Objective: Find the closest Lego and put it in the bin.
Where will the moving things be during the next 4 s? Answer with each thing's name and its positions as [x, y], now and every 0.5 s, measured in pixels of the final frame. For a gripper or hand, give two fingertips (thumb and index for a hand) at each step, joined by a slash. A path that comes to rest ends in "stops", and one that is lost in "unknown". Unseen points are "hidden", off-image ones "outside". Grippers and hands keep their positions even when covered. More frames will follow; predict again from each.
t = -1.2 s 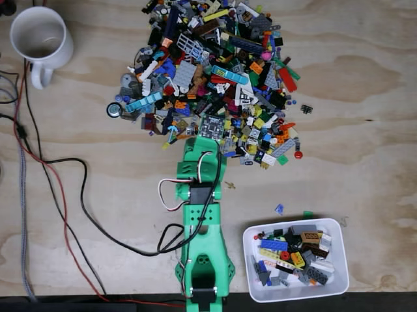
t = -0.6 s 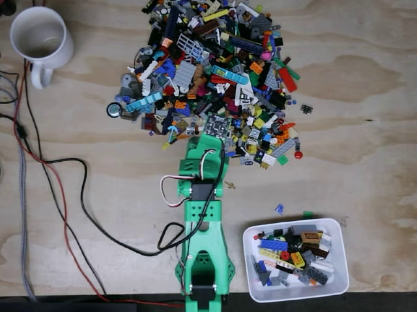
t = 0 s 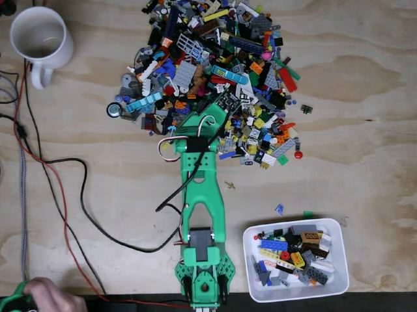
human hand: [34, 311]/[23, 290] [40, 305]/[29, 282] [46, 300]/[35, 274] [36, 303]/[27, 284] [23, 311]/[13, 302] outside outside outside outside
gripper: [203, 129]/[196, 134] [208, 126]/[200, 131] [208, 123]/[201, 127] [207, 119]/[203, 122] [200, 135]/[195, 139] [244, 184]/[238, 186] [296, 242]/[290, 241] [305, 250]/[289, 247] [257, 160]/[247, 170]

